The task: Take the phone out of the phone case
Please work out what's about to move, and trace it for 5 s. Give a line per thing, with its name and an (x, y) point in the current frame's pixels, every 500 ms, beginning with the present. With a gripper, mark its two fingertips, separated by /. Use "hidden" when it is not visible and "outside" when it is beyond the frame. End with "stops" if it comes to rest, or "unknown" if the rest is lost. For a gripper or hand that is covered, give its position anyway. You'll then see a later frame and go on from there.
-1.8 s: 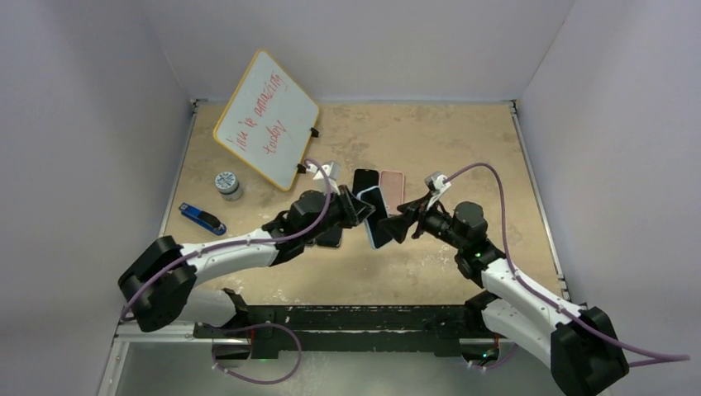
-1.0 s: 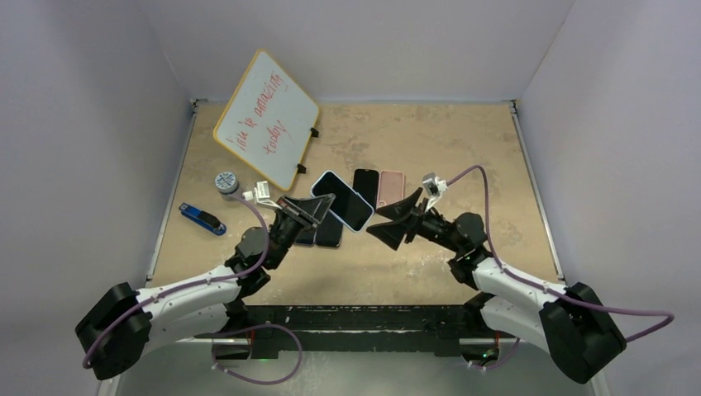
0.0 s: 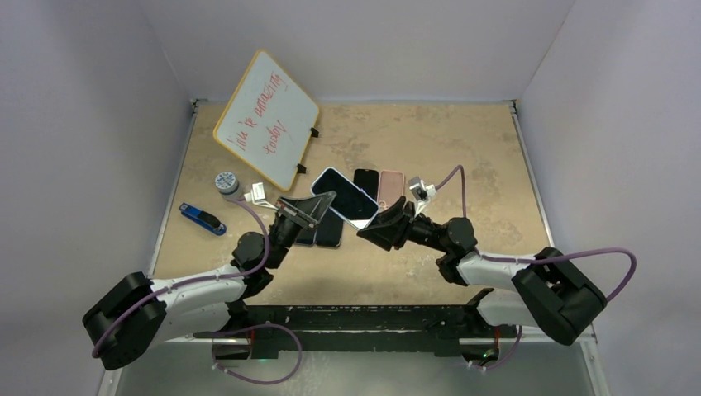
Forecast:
black smartphone: (345, 198) (347, 196) (349, 195) (350, 196) (353, 202) (355, 200) (353, 201) (346, 206) (346, 215) stops
light blue phone case: (345, 198) (347, 196) (349, 195) (350, 196) (353, 202) (355, 200) (353, 201) (346, 206) (346, 215) stops
robot's left gripper: (334, 192)/(334, 191) (338, 189)/(338, 188) (339, 189)/(340, 189) (340, 188)/(341, 189) (343, 194)/(344, 194) (346, 191)/(346, 190) (344, 191)/(345, 190) (341, 193)/(342, 194) (343, 203)/(344, 204) stops
robot's right gripper: (357, 231)/(358, 223) (360, 230)/(360, 230) (360, 237)/(361, 227) (358, 236)/(359, 224) (356, 236)/(356, 228) (357, 236)/(358, 227) (358, 230)/(359, 226) (359, 245)/(361, 225) (357, 244)/(357, 230) (357, 247)/(356, 238) (357, 245)/(356, 237)

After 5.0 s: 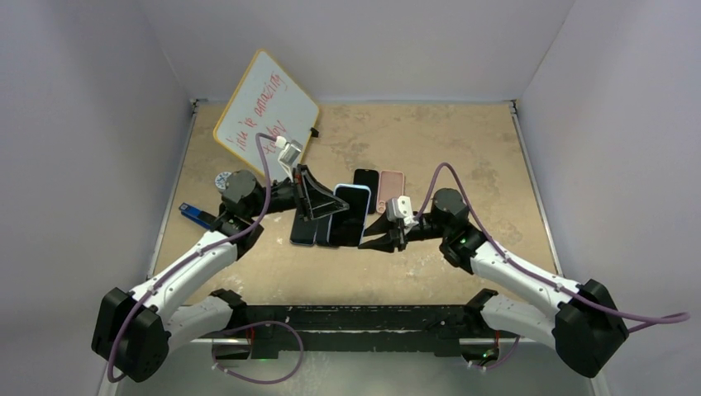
black smartphone: (348, 216) (347, 215) (346, 212) (344, 210) (347, 208) (350, 209) (354, 210) (360, 211) (370, 214) (375, 219) (372, 219)
light blue phone case: (348, 216) (347, 215) (346, 212) (344, 210) (347, 208) (350, 209) (354, 210) (360, 211) (370, 213) (376, 218) (373, 218)
robot's left gripper: (348, 202)/(349, 204) (348, 201)/(348, 203) (347, 199)/(347, 200) (344, 196)/(344, 197) (348, 195)/(348, 197) (350, 197)/(351, 198) (354, 197)/(355, 197) (342, 206)/(357, 207) (344, 212)/(367, 221) (355, 218)/(377, 233) (363, 219)/(382, 233)
robot's right gripper: (357, 245)/(356, 237) (355, 242)/(354, 236) (352, 237)/(352, 234) (351, 237)/(351, 234) (349, 233)/(349, 230) (350, 227)/(351, 225) (353, 226)/(353, 225) (362, 231)/(363, 230) (374, 227)/(376, 227) (376, 231)/(377, 231) (376, 233)/(378, 234)

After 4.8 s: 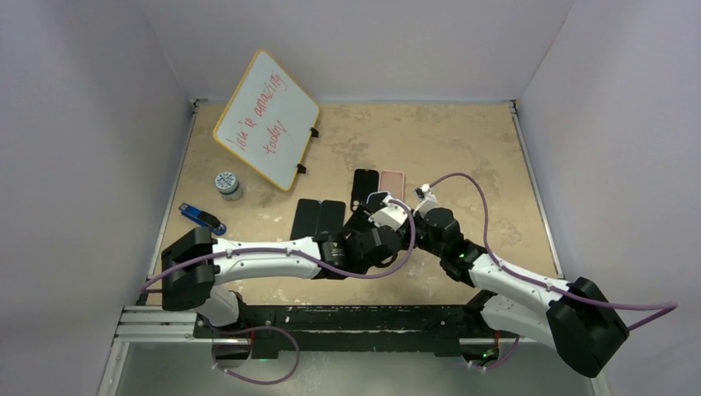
black smartphone: (372, 219) (372, 220) (372, 219) (372, 218) (371, 217) (371, 217) (371, 216) (371, 215) (347, 204) (329, 197) (326, 199)
light blue phone case: (373, 218) (373, 219) (373, 219) (373, 218) (372, 217) (373, 217) (373, 216) (374, 215) (393, 199) (416, 192) (420, 193)
robot's left gripper: (361, 219)/(382, 234) (364, 222)/(381, 235) (365, 226)/(384, 241) (360, 231)/(376, 245) (360, 227)/(375, 240) (361, 223)/(374, 232) (358, 225)/(368, 233) (363, 227)/(365, 228) (360, 215)/(363, 217) (317, 204)/(320, 206) (312, 209)/(315, 210)
robot's right gripper: (376, 232)/(377, 232) (376, 234)/(378, 235) (376, 234)/(378, 234) (375, 231)/(377, 232) (374, 233)/(375, 233) (373, 231)/(374, 231) (372, 231)/(373, 231) (373, 230)/(374, 230) (378, 226)/(379, 226) (422, 198)/(424, 199) (418, 204)/(420, 205)

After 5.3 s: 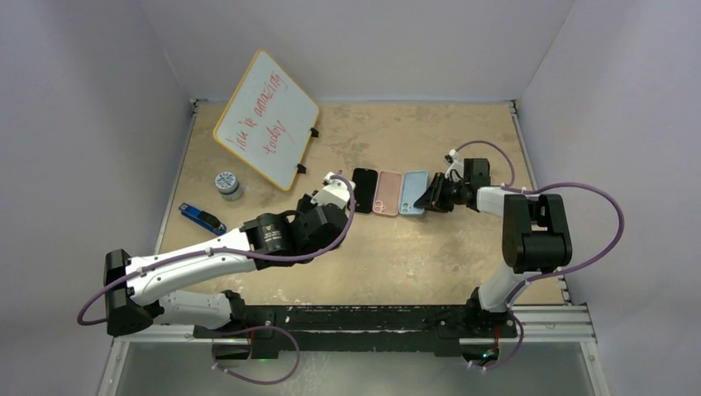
black smartphone: (325, 202) (334, 199) hidden hidden hidden (353, 235) (354, 238) (355, 237) (356, 235) (354, 234) (352, 231)
robot's left gripper: (315, 211)/(317, 212) (313, 212)/(315, 214) (292, 212)/(294, 213) (301, 218)/(303, 220) (345, 239)/(347, 241) (347, 248)/(350, 253) (346, 249)/(356, 263) (354, 245)/(373, 265) (357, 234)/(379, 251) (352, 223)/(366, 232) (343, 230)/(364, 244)
robot's right gripper: (414, 204)/(418, 206) (411, 197)/(432, 203) (420, 185)/(443, 189) (413, 188)/(436, 191) stops

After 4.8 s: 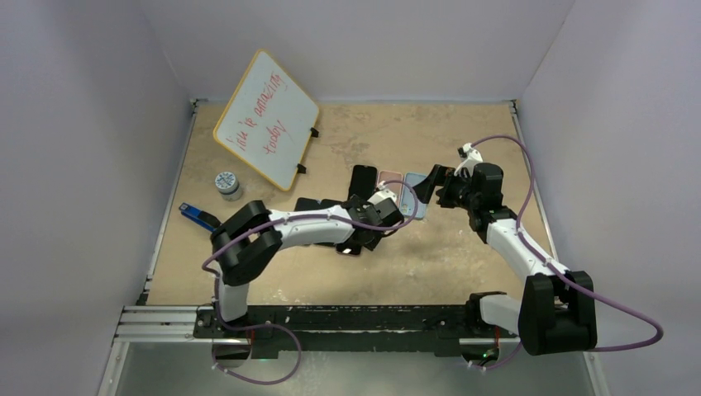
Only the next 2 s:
robot's left gripper: (344, 223)/(364, 236) (348, 252)/(369, 265) (348, 256)/(369, 269) (347, 250)/(369, 263) (328, 204)/(354, 213)
robot's right gripper: (413, 189)/(435, 191) (413, 189)/(436, 191) (413, 188)/(436, 190) (413, 188)/(436, 190) (429, 178)/(454, 182)

